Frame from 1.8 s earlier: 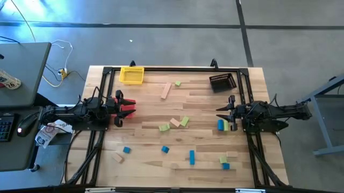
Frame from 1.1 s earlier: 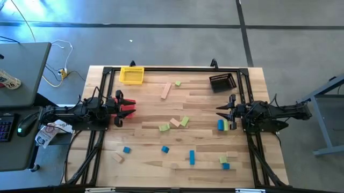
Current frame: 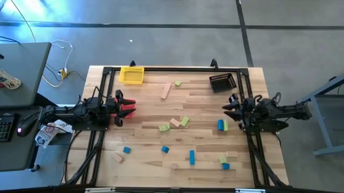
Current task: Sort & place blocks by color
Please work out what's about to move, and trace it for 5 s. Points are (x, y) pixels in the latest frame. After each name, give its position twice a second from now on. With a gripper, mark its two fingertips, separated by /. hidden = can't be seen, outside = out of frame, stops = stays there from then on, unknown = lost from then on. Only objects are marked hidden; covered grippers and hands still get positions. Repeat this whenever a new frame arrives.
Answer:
robot's right gripper: (223, 112)/(222, 108) (231, 107)/(229, 104) (242, 101)/(240, 97) (233, 88)/(233, 86) (224, 103)/(226, 103) (223, 115)/(226, 114) (225, 120)/(229, 119) (228, 121)/(232, 119) (228, 122)/(234, 121) (225, 122)/(232, 122) (225, 123)/(232, 123)

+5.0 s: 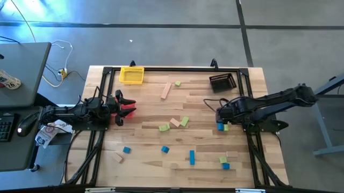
green cylinder block: (226, 125) (226, 125) (226, 125) (226, 126) hidden hidden hidden hidden hidden hidden (221, 82)
blue cylinder block: (220, 125) (220, 125) (220, 125) (218, 125) (221, 125) (223, 125) (226, 125) (230, 125) (228, 125) (224, 125) (222, 125)
robot's right gripper: (225, 123)/(232, 123) (225, 124)/(231, 124) (224, 124)/(231, 124) (224, 125)/(231, 125) (226, 126)/(229, 126) (224, 114)/(227, 114) (220, 96)/(223, 95) (215, 94)/(218, 93) (212, 90)/(215, 89) (218, 77)/(221, 76) (219, 80)/(222, 78)

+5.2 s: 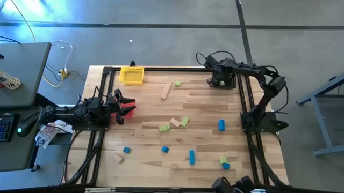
robot's left gripper: (136, 101)/(136, 107) (132, 99)/(133, 104) (136, 104)/(137, 109) (133, 116)/(135, 120) (126, 128)/(129, 131) (120, 140)/(124, 143) (123, 145)/(128, 148) (125, 146)/(129, 149) (125, 148)/(129, 151) (124, 148)/(128, 151) (129, 148)/(131, 151)
robot's right gripper: (218, 80)/(223, 77) (218, 78)/(223, 75) (211, 78)/(217, 75) (208, 82)/(213, 78) (205, 80)/(210, 77) (205, 80)/(210, 77) (203, 79)/(208, 76) (203, 79)/(208, 76) (203, 79)/(208, 76) (203, 80)/(208, 76) (198, 88)/(202, 83)

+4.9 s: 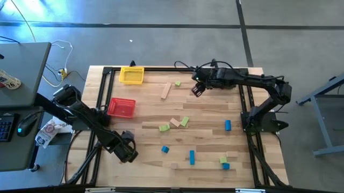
robot's left gripper: (127, 149)/(130, 151) (133, 127)/(135, 130) (128, 107)/(130, 110) (124, 103)/(126, 106) (123, 103)/(126, 107) (123, 104)/(127, 109) (131, 100)/(134, 105) (137, 97)/(140, 103) (139, 96)/(142, 102) (146, 94)/(149, 99) (150, 92)/(153, 98)
robot's right gripper: (199, 85)/(204, 81) (195, 96)/(198, 91) (191, 100)/(193, 95) (188, 110)/(188, 103) (187, 117)/(186, 111) (187, 122)/(185, 116) (186, 122)/(182, 117) (187, 123)/(183, 119) (186, 123)/(185, 121) (185, 116)/(185, 113) (189, 95)/(190, 92)

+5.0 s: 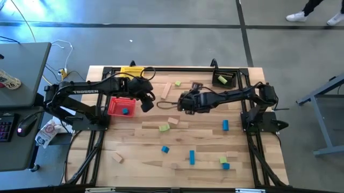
robot's left gripper: (150, 92)/(153, 98) (150, 92)/(153, 98) (150, 92)/(153, 98) (151, 92)/(153, 98) (151, 92)/(154, 98) (152, 92)/(155, 98) (145, 110)/(146, 116) (152, 113)/(153, 120) (162, 124)/(161, 131) (164, 136)/(161, 142) (167, 139)/(164, 146)
robot's right gripper: (189, 95)/(190, 92) (204, 80)/(206, 77) (218, 78)/(220, 76) (219, 79)/(222, 78) (219, 81)/(222, 79) (218, 81)/(223, 78) (219, 75)/(224, 73) (212, 79)/(217, 76) (207, 83)/(212, 79) stops

